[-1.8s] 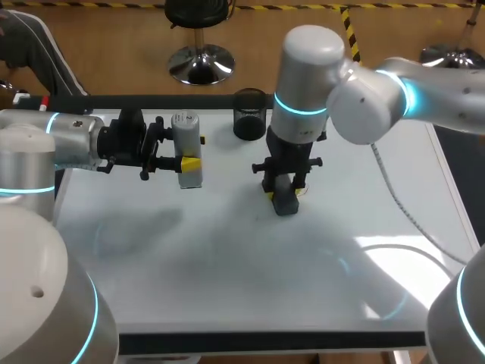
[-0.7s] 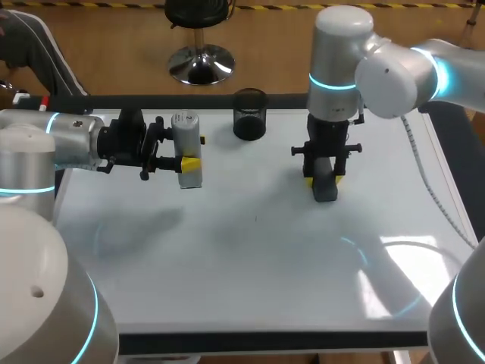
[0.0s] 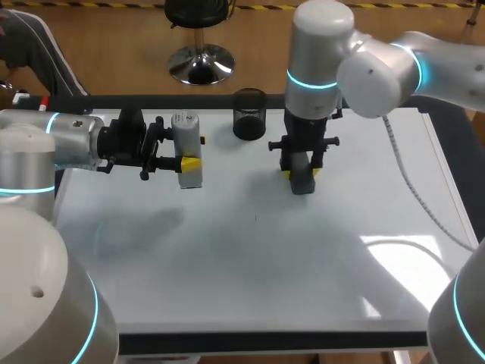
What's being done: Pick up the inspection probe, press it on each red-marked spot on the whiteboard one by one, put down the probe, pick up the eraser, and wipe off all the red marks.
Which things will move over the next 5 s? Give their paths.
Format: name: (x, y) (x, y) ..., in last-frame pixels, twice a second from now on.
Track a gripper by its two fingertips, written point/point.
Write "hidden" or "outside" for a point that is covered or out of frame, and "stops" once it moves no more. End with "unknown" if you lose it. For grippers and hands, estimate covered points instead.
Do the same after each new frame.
dark gray whiteboard eraser: (301, 173) (289, 177) (289, 178) (306, 177) (329, 176) (352, 175) (368, 177) (381, 182) (389, 188) (394, 194) (397, 194)
robot's right gripper: (291, 178)/(310, 177) (278, 182)/(297, 180) (278, 184)/(297, 183) (295, 184)/(314, 182) (314, 183)/(333, 182) (336, 180)/(356, 178) (358, 179)/(378, 177) (371, 186)/(391, 185) (377, 195)/(397, 193) (382, 200)/(401, 198) (385, 201)/(405, 200)

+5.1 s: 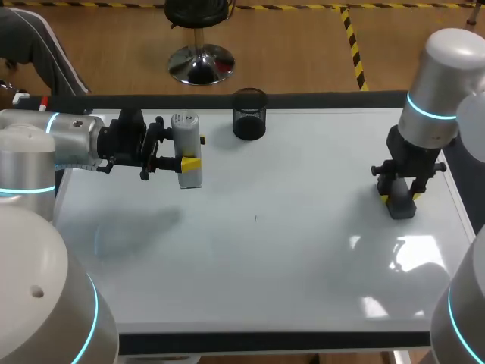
light gray inspection probe: (187, 149) (187, 149) (187, 149) (187, 149) (187, 149) (187, 149) (189, 145) (196, 132) (206, 116) (213, 96) (218, 78)
robot's left gripper: (205, 139)/(202, 158) (205, 139)/(202, 158) (205, 139)/(202, 158) (205, 139)/(202, 158) (205, 139)/(202, 158) (205, 139)/(202, 158) (205, 136)/(202, 154) (214, 125)/(212, 143) (222, 106)/(220, 123) (231, 87)/(228, 103) (234, 69)/(230, 85)
robot's right gripper: (385, 201)/(406, 200) (377, 194)/(414, 194) (374, 190)/(410, 191) (374, 179)/(412, 180) stops

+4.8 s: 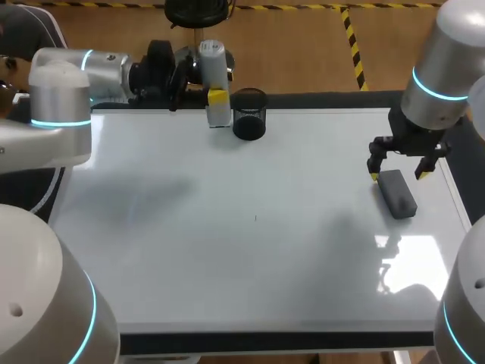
light gray inspection probe: (215, 83) (223, 69) (228, 58) (233, 53) (239, 52) (245, 54) (248, 58) (249, 63) (248, 69) (247, 77) (249, 83)
robot's left gripper: (232, 75)/(228, 91) (239, 59)/(235, 74) (246, 52)/(241, 67) (248, 46)/(244, 60) (254, 45)/(250, 59) (261, 47)/(256, 60) (266, 50)/(262, 62) (268, 57)/(263, 69) (263, 61)/(257, 73) (262, 71)/(257, 81) (265, 73)/(260, 84)

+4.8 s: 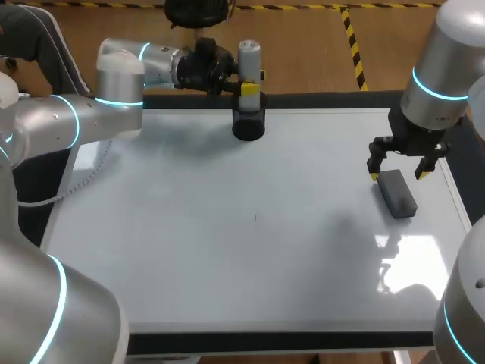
light gray inspection probe: (249, 81) (249, 85) (249, 89) (246, 92) (247, 93) (247, 92) (247, 94) stops
robot's left gripper: (265, 74)/(259, 85) (266, 75)/(260, 86) (264, 81)/(258, 92) (262, 84)/(256, 96) (262, 86)/(256, 97) (262, 84)/(257, 95) (263, 83)/(257, 97) (264, 78)/(255, 96) (264, 69)/(255, 88) (260, 63)/(251, 81) (249, 60)/(240, 79)

